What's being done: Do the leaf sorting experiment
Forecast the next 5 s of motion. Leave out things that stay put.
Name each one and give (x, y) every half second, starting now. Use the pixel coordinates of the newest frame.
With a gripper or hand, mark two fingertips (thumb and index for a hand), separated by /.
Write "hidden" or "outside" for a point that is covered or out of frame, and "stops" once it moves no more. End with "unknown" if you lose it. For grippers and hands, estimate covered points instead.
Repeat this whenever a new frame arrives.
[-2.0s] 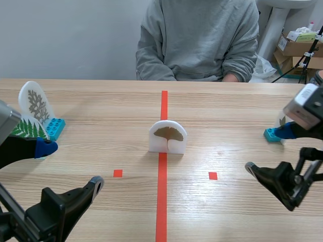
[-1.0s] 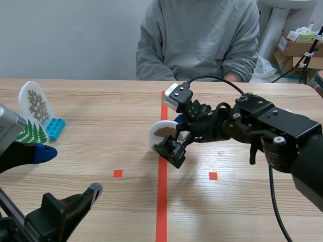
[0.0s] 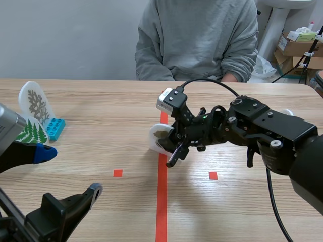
white card with ginkgo leaf: (166, 141) (177, 138) (229, 117) (268, 122) (275, 129) (282, 137) (284, 138) stops
white card with small brown fern leaf: hidden hidden hidden hidden hidden (173, 82) (170, 98) (167, 117) (164, 133) stops
hand on the left: outside outside outside outside outside (178, 79)/(170, 84) (177, 99)/(164, 103) (177, 123)/(158, 128) (177, 143)/(152, 147) outside outside
robot's right gripper: (157, 138)/(162, 133) (162, 137)/(163, 135) (235, 106)/(237, 106) (264, 116)/(266, 115) (280, 120)/(282, 120) (273, 121)/(293, 119) (262, 125)/(299, 120) (272, 143)/(310, 137) (276, 162)/(314, 138) (258, 154)/(297, 129) (255, 151)/(293, 127)

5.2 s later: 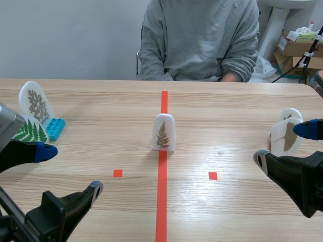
white card with small brown fern leaf: (164, 133) (164, 133) (164, 133) (164, 133) (164, 133) (165, 133) (167, 135) (169, 136) (141, 146) (59, 149) (36, 155)
robot's left gripper: (62, 156)/(102, 187) (62, 156)/(102, 187) (62, 153)/(101, 182) (111, 140)/(135, 160) (152, 131)/(175, 152) (160, 131)/(184, 150) (169, 136)/(175, 141) (172, 137)/(172, 138) (150, 142)/(150, 142) (66, 152)/(67, 152) (39, 149)/(39, 149)

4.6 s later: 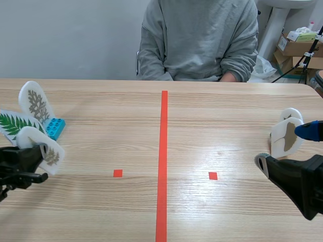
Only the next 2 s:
white card with small brown fern leaf: (40, 150) (34, 157) (35, 158) stops
robot's left gripper: (48, 147)/(49, 147) (39, 153)/(40, 153) (39, 155)/(40, 155) (22, 160)/(53, 160) outside/(28, 179)

